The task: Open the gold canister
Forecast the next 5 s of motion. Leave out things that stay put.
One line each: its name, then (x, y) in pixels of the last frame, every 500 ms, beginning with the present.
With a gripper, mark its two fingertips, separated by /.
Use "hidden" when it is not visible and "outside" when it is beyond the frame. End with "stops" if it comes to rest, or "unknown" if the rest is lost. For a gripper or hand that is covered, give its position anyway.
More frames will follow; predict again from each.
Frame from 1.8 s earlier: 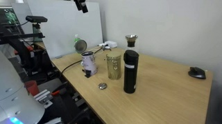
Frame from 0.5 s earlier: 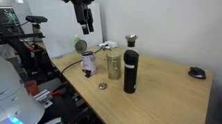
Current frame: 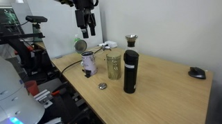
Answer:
gripper: (87, 38)/(93, 36) (86, 42)/(96, 39) (96, 50)/(108, 45) (97, 50)/(108, 45) (98, 52)/(111, 47) (105, 54)/(118, 49) (105, 57)/(119, 53) (106, 61)/(120, 56) (106, 60)/(121, 56) (108, 61)/(121, 57) (112, 61)/(118, 60)

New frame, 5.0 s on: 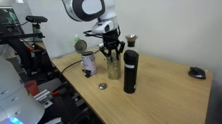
gold canister with hinged lid: (114, 66) (114, 66) (114, 66) (114, 66) (113, 65) (113, 65) (113, 65) (113, 65) (110, 62) (109, 61) (109, 61)
gripper: (112, 61)/(118, 60) (113, 61)/(118, 60) (114, 61)/(117, 60) (114, 61)/(117, 60) (114, 60)/(117, 59) (114, 59)/(117, 58) (114, 59)/(117, 58) (114, 59)/(117, 58) (109, 53)/(112, 52) (108, 52)/(111, 51) (108, 51)/(112, 50)

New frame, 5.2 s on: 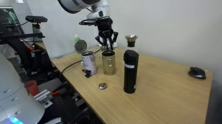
gripper: (109, 51)/(112, 50) (109, 51)/(112, 50) (110, 52)/(113, 51) (111, 53)/(114, 52) (108, 48)/(110, 47) (108, 48)/(111, 47) (108, 47)/(111, 46) (108, 47)/(110, 46) (108, 47)/(110, 46) (108, 47)/(110, 46) (107, 45)/(110, 44)

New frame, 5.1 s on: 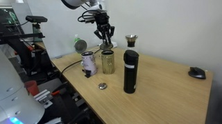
gripper: (107, 45)/(110, 44) (106, 44)/(109, 43) (106, 42)/(109, 41) (106, 42)/(109, 41) (106, 42)/(108, 41) (105, 40)/(108, 39) (105, 40)/(107, 39) (103, 38)/(106, 37) (102, 37)/(104, 36) stops

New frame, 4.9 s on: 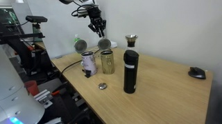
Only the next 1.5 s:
gripper: (101, 37)/(103, 36) (100, 36)/(102, 35) (95, 30)/(97, 29) (87, 25)/(91, 23)

